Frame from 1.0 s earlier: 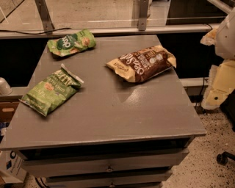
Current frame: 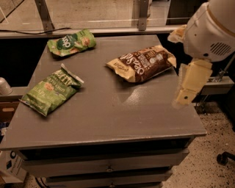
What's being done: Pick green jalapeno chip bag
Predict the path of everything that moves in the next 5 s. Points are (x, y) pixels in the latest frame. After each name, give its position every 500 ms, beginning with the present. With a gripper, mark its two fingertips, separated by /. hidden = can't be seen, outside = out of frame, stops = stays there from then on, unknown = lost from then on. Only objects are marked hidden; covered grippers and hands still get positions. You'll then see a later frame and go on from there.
green jalapeno chip bag: (51, 91) (51, 91) (51, 91) (51, 91) (51, 91) (51, 91) (51, 90) (50, 90) (49, 89) (50, 87) (53, 83)
robot gripper with yellow fingers: (177, 106)/(169, 39) (160, 105)/(151, 38) (149, 104)/(142, 37) (122, 102)/(119, 39) (98, 101)/(96, 46) (82, 103)/(84, 56) (73, 102)/(78, 64) (68, 98)/(74, 70) (63, 94)/(70, 77) (67, 87)/(68, 82) (69, 81)/(70, 77)

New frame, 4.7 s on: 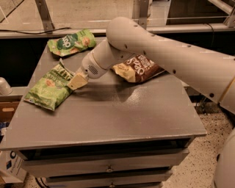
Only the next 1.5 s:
green jalapeno chip bag: (51, 86) (54, 82) (52, 79) (47, 76)
robot gripper with yellow fingers: (68, 85)/(69, 81) (69, 79)/(71, 75) (68, 75)/(69, 71) (64, 73)/(65, 69)

